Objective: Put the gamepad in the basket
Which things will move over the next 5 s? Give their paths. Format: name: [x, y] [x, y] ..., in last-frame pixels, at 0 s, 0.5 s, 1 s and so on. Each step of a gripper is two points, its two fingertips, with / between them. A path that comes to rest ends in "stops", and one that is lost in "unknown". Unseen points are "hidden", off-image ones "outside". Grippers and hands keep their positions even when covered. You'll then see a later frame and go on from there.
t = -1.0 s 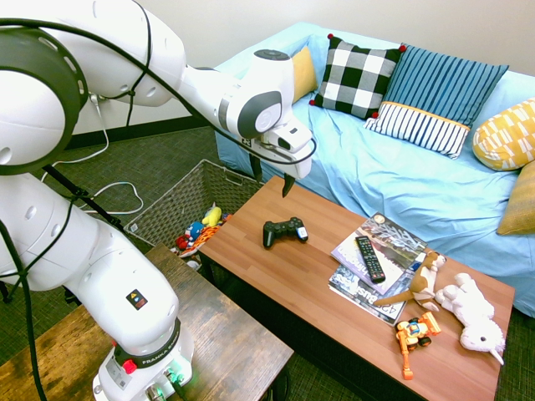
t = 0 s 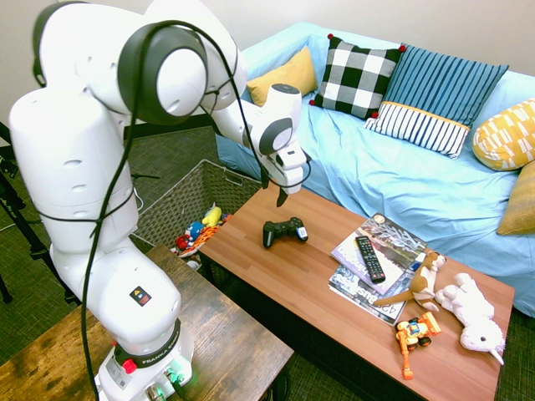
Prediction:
black gamepad: [285, 231] [285, 231] [285, 231] [285, 231] [271, 218] [254, 201] [239, 186] [207, 178] [197, 196] [198, 215] [200, 233]
robot gripper: [265, 189]/[278, 207] [271, 209]/[283, 228] [279, 223]/[290, 239] [280, 226]/[290, 241] [267, 213]/[276, 225] [251, 197]/[259, 206] [237, 183]/[245, 190] [203, 177]/[212, 181] [191, 194]/[202, 198] [190, 204]/[202, 208] [188, 214]/[203, 218]

